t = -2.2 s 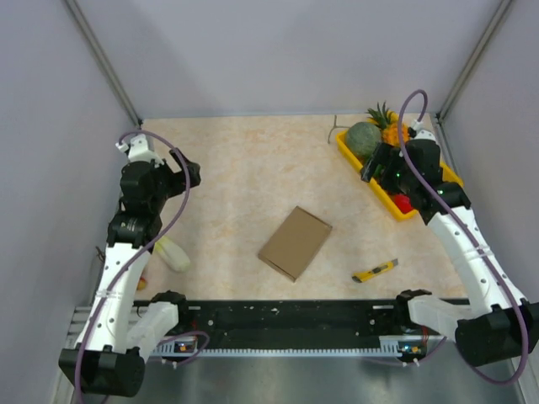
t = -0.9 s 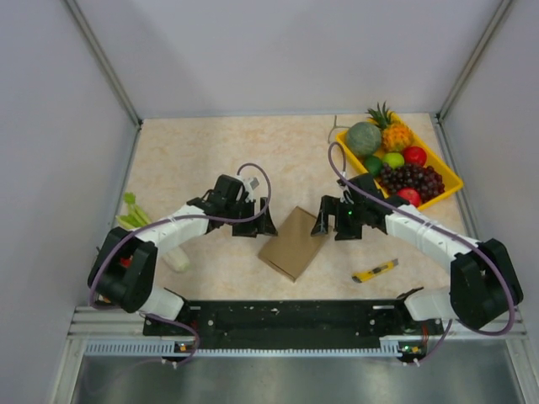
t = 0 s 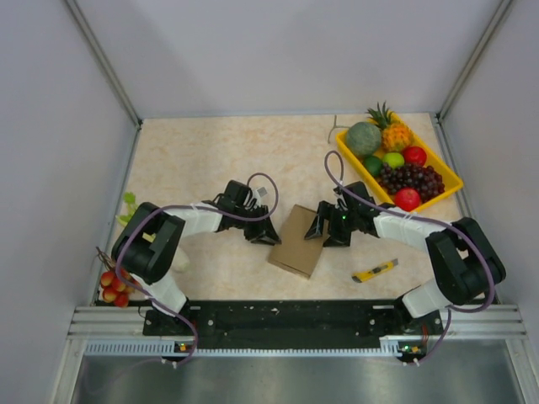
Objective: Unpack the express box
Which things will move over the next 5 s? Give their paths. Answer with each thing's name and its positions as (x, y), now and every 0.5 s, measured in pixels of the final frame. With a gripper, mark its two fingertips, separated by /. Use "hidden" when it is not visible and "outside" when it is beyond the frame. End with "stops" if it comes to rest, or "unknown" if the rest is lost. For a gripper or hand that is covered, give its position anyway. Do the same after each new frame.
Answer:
brown cardboard box: (298, 241) (297, 231) (290, 222) (283, 215) (285, 215) (285, 215) (282, 215) (269, 220) (260, 226) (265, 226) (271, 226)
robot's left gripper: (277, 243)/(281, 242) (277, 238)/(280, 237) (279, 232)/(281, 231) (265, 225)/(267, 224) (255, 202)/(266, 197) (265, 201)/(283, 197) (270, 203)/(292, 198) (250, 213)/(265, 205) (229, 216)/(250, 206) (232, 231)/(249, 221) (252, 231)/(262, 225)
robot's right gripper: (305, 237)/(322, 244) (302, 223)/(318, 230) (280, 196)/(293, 201) (270, 203)/(282, 207) (277, 195)/(292, 198) (313, 206)/(333, 212) (322, 210)/(344, 217) (322, 214)/(344, 221) (316, 218)/(339, 223) (288, 236)/(306, 231) (286, 237)/(304, 232)

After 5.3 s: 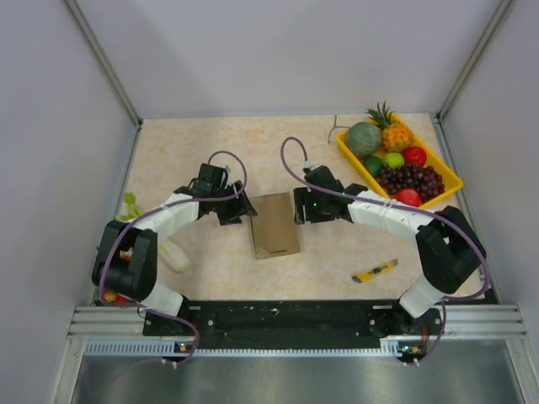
brown cardboard box: (275, 226) (275, 226) (275, 226) (281, 226) (282, 224) (284, 223) (286, 223) (284, 223) (279, 223) stops
robot's left gripper: (242, 221)/(257, 214) (266, 252)/(270, 253) (264, 265)/(267, 265) (246, 245)/(251, 245) (249, 206)/(253, 205) (239, 229)/(244, 228) (254, 234)/(258, 232) (249, 208)/(254, 205) (228, 198)/(251, 190) (227, 192)/(250, 185) (234, 194)/(253, 187)
robot's right gripper: (296, 220)/(313, 218) (285, 182)/(286, 182) (283, 191)/(284, 191) (306, 207)/(307, 207) (314, 233)/(316, 233) (312, 192)/(315, 191) (311, 207)/(313, 207) (307, 219)/(309, 219) (350, 224)/(378, 234) (372, 257)/(395, 275) (378, 260)/(388, 273)

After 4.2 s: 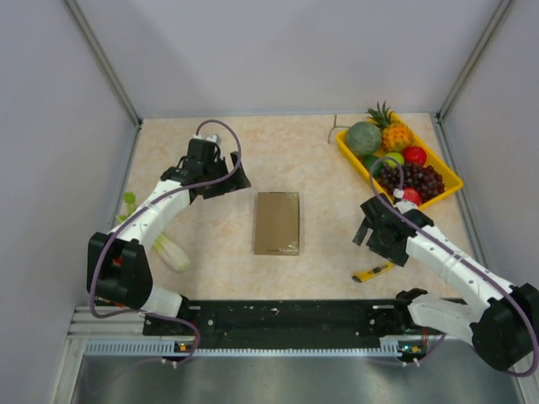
yellow utility knife: (375, 270) (375, 270) (375, 271) (371, 268) (368, 264) (367, 263) (366, 262) (350, 251) (320, 230) (306, 224) (303, 225)
robot's left gripper: (224, 192)/(249, 185) (231, 194)/(252, 187) (234, 194)/(253, 187) (235, 194)/(253, 187) (239, 194)/(256, 187) (246, 198)/(262, 192) (246, 201)/(262, 195) (247, 202)/(263, 196) (264, 198)/(277, 193) (295, 209)/(306, 206) (303, 208)/(308, 207)
robot's right gripper: (362, 243)/(391, 259) (375, 259)/(391, 276) (377, 260)/(386, 270) (379, 264)/(384, 271) (374, 254)/(375, 255) (357, 248)/(366, 252) (361, 260)/(375, 265) (358, 260)/(363, 261) (317, 229)/(321, 229) (302, 220)/(306, 220) (301, 224)/(305, 223)

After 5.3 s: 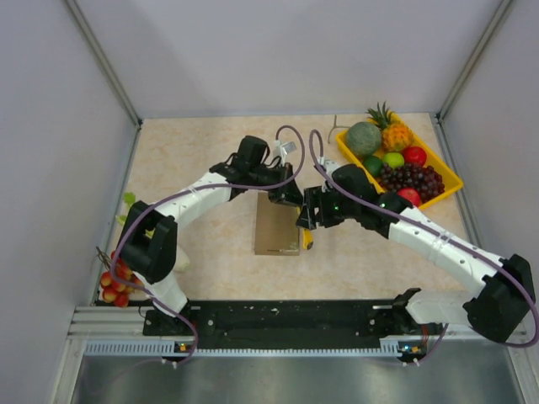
yellow utility knife: (304, 225) (295, 161) (292, 145) (286, 138) (282, 141) (278, 149) (278, 162) (278, 167) (276, 162) (277, 161) (284, 163)
robot's left gripper: (307, 205)/(307, 205) (288, 140)/(288, 140) (277, 117)/(277, 116) (273, 120)/(273, 120) (270, 121)/(270, 121) (265, 139)/(267, 142) (271, 158)/(271, 160) (270, 163)/(270, 163) (266, 156)/(266, 156) (268, 155)/(268, 155) (267, 157)/(269, 160)
robot's right gripper: (297, 223)/(313, 218) (299, 180)/(321, 180) (285, 152)/(297, 147) (283, 143)/(289, 138) (280, 139)/(280, 139) (283, 152)/(284, 152) (281, 167)/(282, 167) (279, 172)/(283, 170) (279, 163)/(283, 161) (276, 157)/(278, 157) (282, 158)/(283, 158)

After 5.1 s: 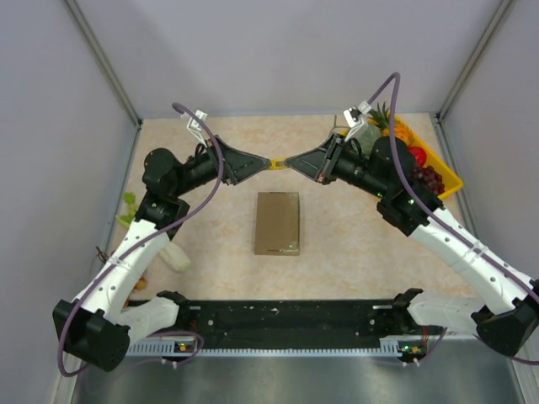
yellow utility knife: (285, 163) (325, 194) (325, 198) (319, 200) (315, 196) (311, 194) (310, 194) stops
robot's left gripper: (265, 158)/(269, 160) (242, 208)/(262, 200) (245, 228)/(265, 219) (258, 236)/(272, 229) (252, 223)/(270, 217) (249, 222)/(266, 216) (252, 221)/(265, 216) (253, 222)/(266, 216) (256, 222)/(266, 216) (261, 223)/(268, 217) (260, 227)/(270, 217)
robot's right gripper: (287, 160)/(288, 160) (319, 193)/(320, 193) (318, 198)/(320, 198) (312, 202)/(314, 202) (308, 197)/(309, 197) (303, 192)/(305, 192) (304, 191)/(306, 191) (303, 192)/(305, 192) (304, 200)/(305, 200) (306, 205)/(308, 205) (309, 206)/(310, 206)

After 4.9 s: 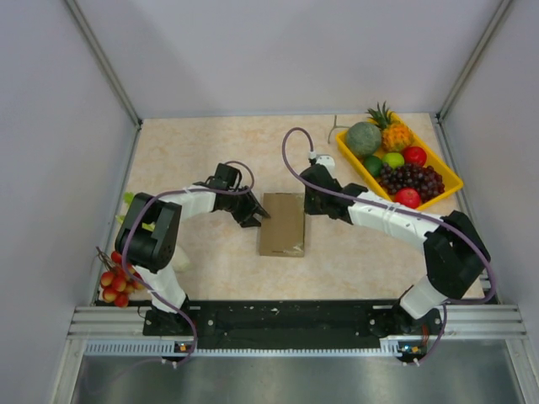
yellow utility knife: (312, 200) (302, 189) (301, 192) (306, 200) (310, 210) (315, 218) (318, 222) (319, 225) (324, 220) (318, 197) (300, 167)
robot's left gripper: (262, 224)/(269, 217) (259, 230)/(272, 217) (260, 230)/(268, 222) (261, 230)/(268, 222) (261, 230)/(269, 222) (262, 230)/(269, 222) (263, 230)/(270, 222) (263, 230)/(270, 222) (262, 229)/(269, 222) (251, 222)/(268, 210) (269, 253)/(277, 254)
robot's right gripper: (308, 206)/(309, 206) (297, 195)/(298, 195) (297, 198)/(298, 197) (302, 203)/(303, 203) (305, 211)/(306, 211) (311, 221)/(312, 220) (314, 223)/(316, 223) (314, 227)/(315, 227) (320, 222)/(321, 222) (320, 207)/(321, 207) (293, 168)/(294, 168)

